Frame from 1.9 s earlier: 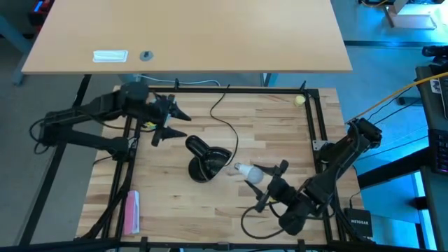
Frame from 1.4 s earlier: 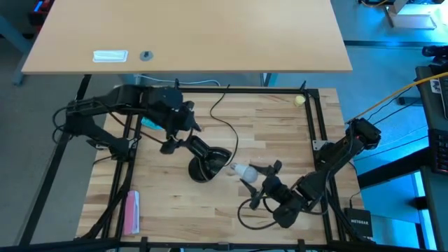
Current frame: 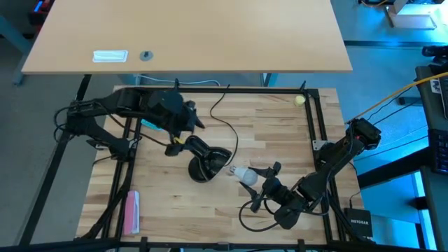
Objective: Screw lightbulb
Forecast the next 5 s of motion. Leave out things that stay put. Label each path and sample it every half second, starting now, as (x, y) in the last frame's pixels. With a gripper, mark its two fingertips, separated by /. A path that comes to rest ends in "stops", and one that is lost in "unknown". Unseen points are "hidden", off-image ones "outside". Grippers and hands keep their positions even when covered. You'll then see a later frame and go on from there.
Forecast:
black desk lamp: (207, 160) (207, 160) (207, 167) (207, 173) (208, 174) (210, 175) (212, 176) (214, 177) (215, 176) stops
white lightbulb: (245, 174) (245, 174) (242, 177) (242, 179) (250, 183) (247, 182) (242, 179) (238, 176) stops
robot's left gripper: (203, 128)/(197, 149) (206, 141)/(198, 159) (206, 148)/(199, 159) (205, 154)/(197, 165) (209, 163)/(200, 174) (210, 158)/(203, 170) (211, 160)/(204, 173) (210, 148)/(203, 167) (188, 148)/(188, 165) (190, 142)/(189, 159) (170, 162)/(175, 176)
robot's right gripper: (240, 181)/(248, 168) (241, 181)/(248, 169) (239, 179)/(247, 167) (236, 184)/(243, 171) (241, 190)/(248, 176) (230, 194)/(236, 179) (232, 184)/(236, 169) (229, 182)/(234, 167) (228, 181)/(234, 166) (228, 180)/(233, 166) (237, 180)/(245, 167)

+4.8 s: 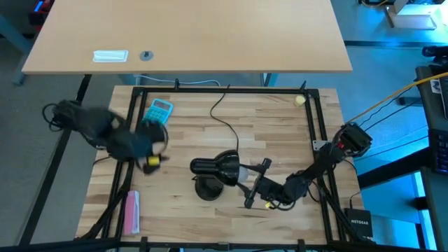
black desk lamp: (215, 173) (216, 172) (217, 171) (213, 166) (205, 160) (200, 160) (200, 160) (199, 157) (202, 161) (205, 165) (205, 165)
white lightbulb: (234, 172) (241, 176) (248, 179) (251, 181) (250, 182) stops
robot's left gripper: (166, 141)/(170, 156) (186, 179)/(191, 191) (194, 182)/(202, 191) (194, 170)/(195, 183) (184, 155)/(187, 167) (175, 161)/(179, 174) (184, 148)/(192, 158) (189, 141)/(197, 149) (200, 152)/(200, 154) (206, 157)/(206, 161) (193, 153)/(193, 166)
robot's right gripper: (232, 180)/(238, 166) (246, 184)/(254, 171) (248, 187)/(255, 173) (247, 190)/(254, 176) stops

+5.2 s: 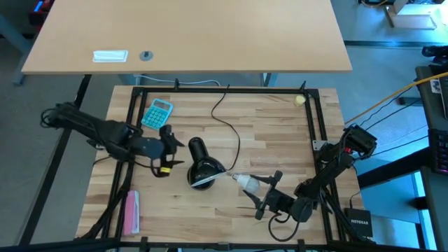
white lightbulb: (247, 182) (249, 179) (249, 179) (249, 179) (249, 179) (250, 177) (251, 175) (251, 175) (245, 177) (234, 179) (230, 176)
robot's left gripper: (184, 147)/(184, 161) (184, 141)/(186, 156) (182, 142)/(184, 157) (180, 145)/(184, 163) (182, 145)/(185, 164) (181, 140)/(181, 160) (188, 123)/(180, 147) (204, 139)/(190, 157) (203, 145)/(194, 156) (204, 145)/(196, 157) (206, 146)/(198, 158)
robot's right gripper: (244, 190)/(251, 177) (245, 186)/(252, 174) (245, 186)/(252, 174) (245, 186)/(252, 174) (245, 186)/(253, 174) (245, 186)/(253, 173) (247, 182)/(256, 169) (247, 183)/(255, 170) (247, 185)/(255, 172) (231, 188)/(238, 174) (221, 174)/(229, 161)

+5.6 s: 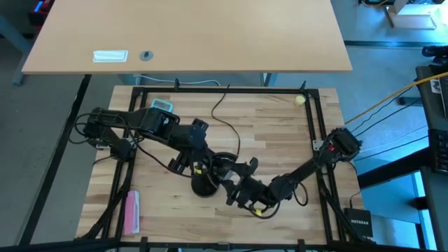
black desk lamp: (211, 169) (211, 170) (210, 171) (209, 172) (209, 172) (210, 171) (211, 171) (211, 173) (211, 174) (210, 175) (209, 179)
robot's left gripper: (206, 147)/(198, 160) (204, 148)/(196, 161) (204, 151)/(194, 162) (205, 151)/(195, 162) (205, 151)/(195, 162) (206, 151)/(196, 163) (205, 153)/(197, 166) (204, 155)/(196, 168) (205, 156)/(198, 168) (205, 157)/(198, 169) (204, 162)/(197, 174)
robot's right gripper: (216, 174)/(223, 163) (213, 168)/(218, 161) (220, 176)/(224, 171) (215, 177)/(218, 172) (215, 170)/(217, 165) (212, 167)/(213, 162) (212, 165)/(213, 159) (210, 167)/(213, 159) (208, 170)/(214, 158) (207, 169)/(215, 157) (207, 169)/(213, 161)

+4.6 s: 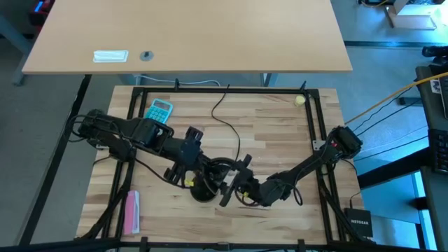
robot's left gripper: (205, 157)/(198, 169) (204, 162)/(196, 175) (202, 166)/(194, 177) (204, 160)/(198, 173) stops
robot's right gripper: (207, 169)/(215, 157) (207, 169)/(212, 162) (208, 167)/(209, 167) (209, 166)/(213, 164) (218, 170)/(223, 166) (225, 177)/(233, 169) (228, 189)/(239, 173) (228, 189)/(235, 176) (224, 181)/(227, 172) (220, 176)/(222, 168) (219, 178)/(221, 169)

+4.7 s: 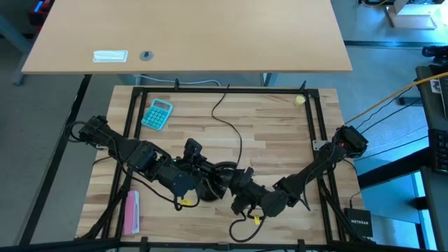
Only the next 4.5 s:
robot's right gripper: (220, 176)/(221, 169) (218, 179)/(222, 168) (215, 182)/(221, 168) (213, 181)/(219, 170) (214, 177)/(218, 174) (215, 175)/(218, 174) (214, 175)/(220, 172) (215, 182)/(222, 175) (216, 184)/(224, 175) (224, 188)/(232, 177)

